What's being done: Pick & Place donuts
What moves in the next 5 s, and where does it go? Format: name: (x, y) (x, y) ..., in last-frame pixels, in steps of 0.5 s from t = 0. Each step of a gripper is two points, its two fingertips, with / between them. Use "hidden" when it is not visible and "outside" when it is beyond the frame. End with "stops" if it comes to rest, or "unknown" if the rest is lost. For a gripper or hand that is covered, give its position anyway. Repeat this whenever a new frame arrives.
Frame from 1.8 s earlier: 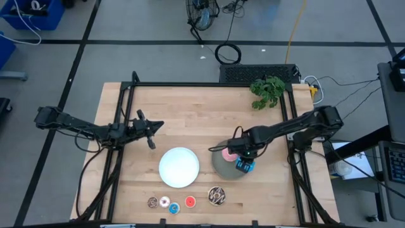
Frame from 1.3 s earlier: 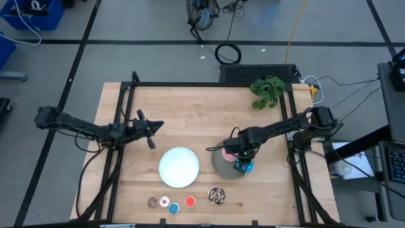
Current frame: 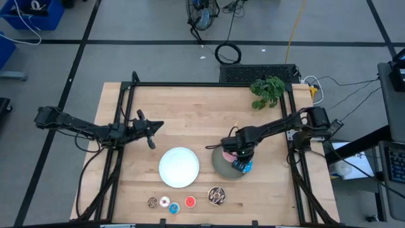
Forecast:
robot's right gripper: (244, 162)/(244, 161) (240, 162)/(241, 160) (239, 163)/(242, 157) (237, 159)/(240, 153) (227, 153)/(227, 146) (237, 149)/(237, 148) (247, 144)/(247, 144) (251, 145)/(251, 145) (251, 147)/(251, 147) (253, 143)/(253, 143) (231, 154)/(231, 154)

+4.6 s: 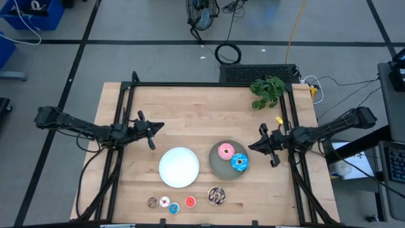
large chocolate striped donut: (216, 196) (216, 196) (216, 196) (216, 196) (216, 196) (216, 196) (216, 196) (216, 196) (216, 196) (221, 191) (232, 180)
robot's right gripper: (251, 145)/(251, 145) (225, 157)/(225, 157) (208, 176)/(208, 176) (209, 185)/(209, 185) (213, 188)/(212, 183) (214, 194)/(212, 184) (213, 198)/(212, 187) (214, 196)/(213, 187) (214, 196)/(213, 188) (211, 193)/(211, 192) (220, 188)/(220, 188)

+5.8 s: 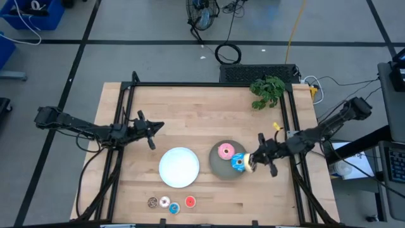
large chocolate striped donut: (250, 163) (252, 161) (253, 159) (253, 156) (250, 156) (233, 159) (219, 169) (220, 169) (220, 168) stops
robot's right gripper: (247, 159)/(247, 158) (251, 155)/(251, 155) (251, 155)/(251, 154) (251, 152)/(251, 152) (250, 152)/(250, 151) (235, 152)/(235, 152) (215, 169)/(215, 168) (218, 166)/(218, 166) stops

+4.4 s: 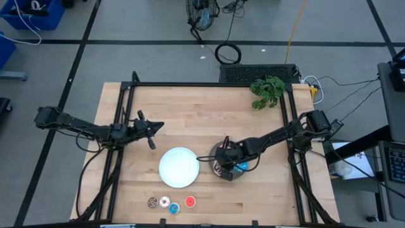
robot's left gripper: (165, 122)/(165, 123) (165, 122)/(165, 123) (165, 122)/(165, 123) (165, 123)/(165, 123) (165, 123)/(165, 123) (163, 119)/(164, 120) (165, 123)/(165, 123) (164, 122)/(165, 122) (165, 129)/(166, 130) (168, 136)/(168, 137) (157, 156)/(157, 157)
robot's right gripper: (219, 165)/(219, 165) (220, 167)/(221, 164) (220, 169)/(221, 163) (220, 167)/(221, 160) (223, 158)/(223, 150) (244, 149)/(244, 149) (247, 145)/(247, 145) (250, 143)/(250, 143) (251, 144)/(251, 144) (250, 145)/(250, 145) (254, 143)/(253, 143)

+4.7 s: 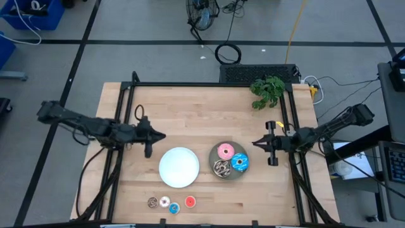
robot's left gripper: (167, 136)/(167, 137) (153, 174)/(153, 175) (151, 185)/(152, 188) (153, 191)/(155, 200) (152, 193)/(153, 202) (152, 194)/(153, 203) (152, 194)/(153, 202) (154, 199)/(154, 200) (152, 198)/(152, 199) (153, 185)/(154, 185) (169, 164)/(169, 164)

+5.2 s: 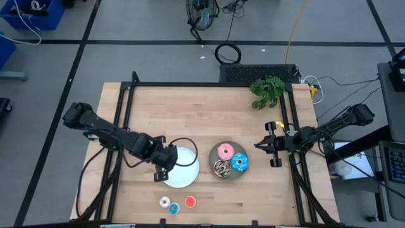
robot's left gripper: (169, 161)/(169, 161) (169, 162)/(169, 163) (170, 160)/(170, 160) (178, 154)/(178, 154) (184, 154)/(184, 155) (183, 154)/(183, 156) (182, 149)/(182, 157) (182, 151)/(182, 159) (183, 156)/(183, 159) (184, 149)/(183, 163) (183, 159)/(183, 160)

